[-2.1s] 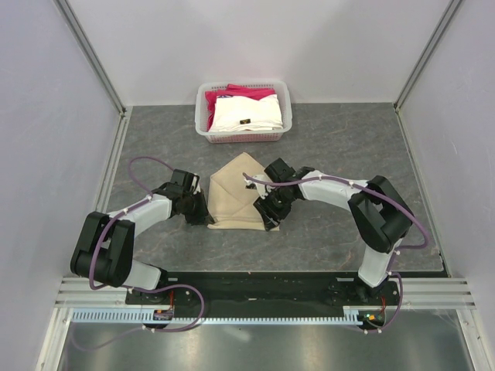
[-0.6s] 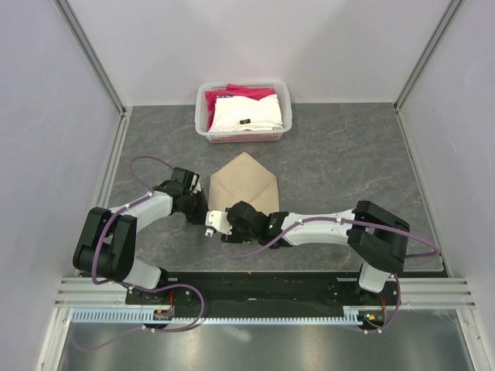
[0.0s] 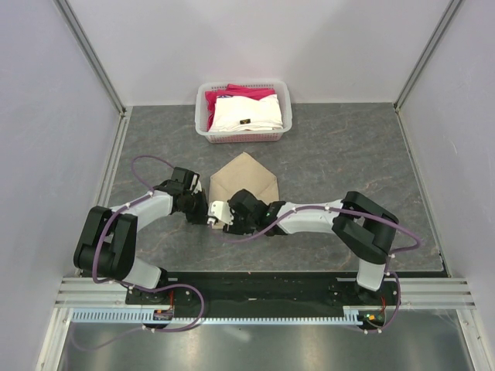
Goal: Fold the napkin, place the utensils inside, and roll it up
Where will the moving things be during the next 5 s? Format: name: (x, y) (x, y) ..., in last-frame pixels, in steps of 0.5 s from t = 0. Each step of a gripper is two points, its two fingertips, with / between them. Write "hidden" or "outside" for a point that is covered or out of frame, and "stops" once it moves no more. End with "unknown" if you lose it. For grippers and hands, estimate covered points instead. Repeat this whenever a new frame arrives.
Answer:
beige cloth napkin: (244, 196) (244, 197) (246, 205) (249, 213) (253, 218) (255, 222) (256, 219) stops
robot's left gripper: (214, 222)/(214, 222) (211, 221)/(215, 219) (202, 221)/(218, 216) (211, 232)/(226, 224) (214, 233)/(223, 227) (218, 234)/(220, 232) (221, 232)/(221, 232) (222, 232)/(222, 232) (222, 232)/(222, 232) (222, 232)/(222, 232) (218, 232)/(224, 229)
robot's right gripper: (239, 227)/(241, 213) (239, 223)/(240, 219) (240, 232)/(241, 229) (243, 237)/(244, 235) (244, 239)/(244, 238) (245, 240)/(245, 239) (241, 236)/(245, 229) (238, 244)/(242, 229) (239, 244)/(243, 228) (241, 245)/(244, 231) (243, 239)/(244, 235)

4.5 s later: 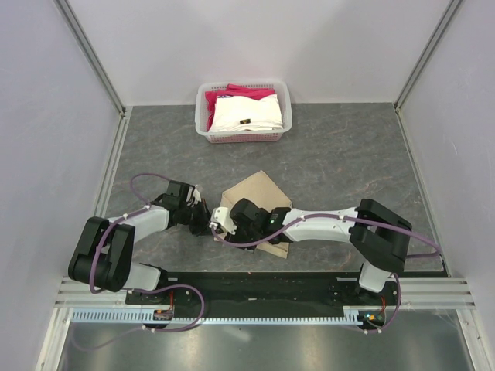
beige cloth napkin: (256, 218) (255, 218) (253, 217) (253, 219) (252, 222) (248, 216) (247, 214) (247, 214) (246, 214) (245, 212) (248, 216)
robot's left gripper: (222, 232)/(222, 232) (219, 232)/(223, 230) (208, 221)/(220, 215) (212, 226)/(220, 222) (217, 232)/(217, 232) (217, 232)/(217, 232) (216, 232)/(216, 232) (217, 232)/(217, 232) (217, 232)/(217, 232) (210, 228)/(219, 223) (201, 226)/(216, 218)
robot's right gripper: (240, 246)/(244, 231) (243, 239)/(244, 235) (241, 238)/(242, 236) (238, 244)/(239, 242) (238, 243)/(240, 241) (238, 229)/(244, 218) (243, 245)/(247, 228) (241, 247)/(243, 233) (240, 244)/(241, 234) (237, 240)/(237, 236) (240, 239)/(241, 237)

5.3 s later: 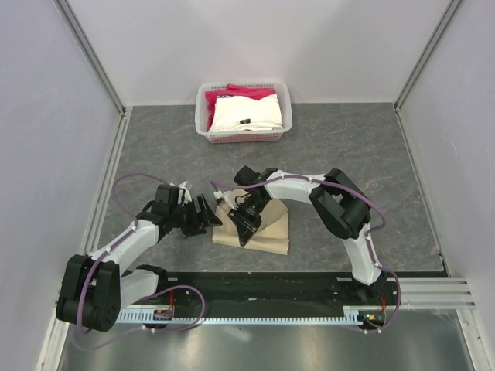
robot's left gripper: (206, 230)/(221, 223) (214, 232)/(229, 226) (218, 234)/(229, 231) (221, 235)/(222, 235) (222, 235)/(222, 235) (221, 235)/(221, 235) (219, 235)/(219, 235) (218, 235)/(218, 235) (218, 235)/(218, 235) (208, 227)/(217, 223) (202, 227)/(217, 221)
robot's right gripper: (242, 245)/(243, 244) (244, 248)/(244, 248) (244, 248)/(245, 248) (244, 247)/(244, 247) (241, 241)/(245, 242) (239, 222)/(245, 217) (244, 241)/(248, 225) (245, 245)/(246, 232) (243, 244)/(244, 232) (244, 238)/(244, 233) (249, 245)/(250, 241)

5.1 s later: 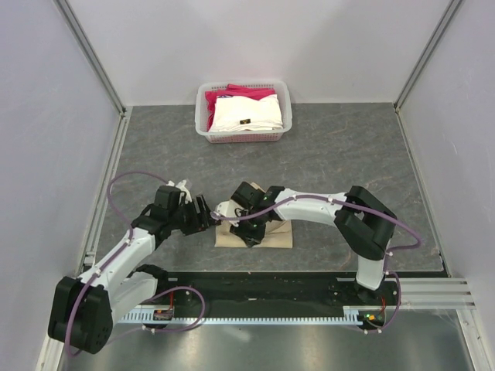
robot's left gripper: (205, 227)/(219, 222) (210, 235)/(224, 229) (217, 233)/(224, 230) (220, 237)/(224, 234) (222, 238)/(222, 238) (224, 234)/(224, 234) (226, 233)/(226, 233) (226, 233)/(226, 233) (215, 222)/(224, 219) (212, 226)/(222, 223) (218, 227)/(226, 224)
robot's right gripper: (249, 245)/(250, 241) (247, 244)/(248, 243) (248, 247)/(249, 247) (248, 246)/(249, 246) (248, 241)/(250, 239) (252, 228)/(257, 214) (250, 245)/(254, 225) (248, 242)/(249, 231) (247, 241)/(248, 237) (247, 239)/(248, 236) (247, 236)/(248, 235)

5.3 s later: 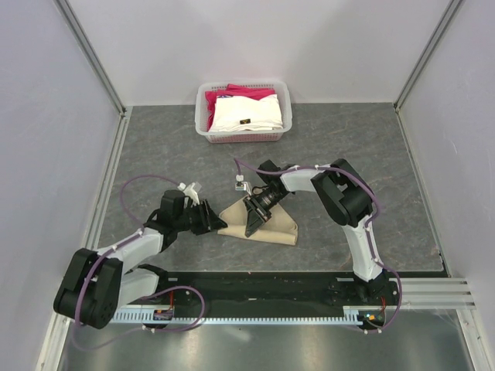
robot's left gripper: (221, 226)/(226, 224) (225, 225)/(225, 225) (228, 221)/(228, 221) (229, 220)/(229, 220) (229, 221)/(229, 221) (229, 220)/(229, 220) (231, 219)/(231, 219) (231, 219)/(231, 219) (231, 219)/(231, 219) (219, 215)/(230, 210) (208, 215)/(221, 211)
robot's right gripper: (247, 235)/(248, 234) (247, 235)/(249, 234) (248, 219)/(255, 210) (258, 228)/(267, 213) (268, 238)/(279, 226) (268, 237)/(279, 225) (254, 238)/(262, 221) (255, 237)/(261, 221) (256, 233)/(262, 218) (255, 227)/(258, 220) (252, 235)/(254, 230)

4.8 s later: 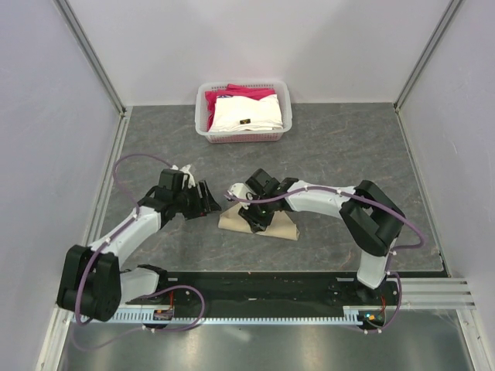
beige cloth napkin: (260, 220) (258, 228) (258, 227) (258, 226) (258, 225) (258, 225) (258, 226) (259, 230) stops
robot's left gripper: (206, 213)/(220, 208) (214, 222)/(226, 219) (222, 223)/(226, 222) (226, 225)/(226, 225) (227, 225)/(227, 225) (227, 225)/(227, 225) (219, 223)/(229, 219) (209, 218)/(221, 215) (217, 225)/(224, 223) (223, 227)/(223, 227) (225, 225)/(225, 225)
robot's right gripper: (253, 231)/(255, 225) (251, 237)/(253, 234) (251, 237)/(252, 236) (252, 235)/(255, 231) (245, 234)/(251, 218) (250, 239)/(254, 219) (252, 235)/(253, 230) (252, 238)/(253, 235) (248, 241)/(249, 239) (247, 241)/(249, 238) (250, 229)/(257, 218)

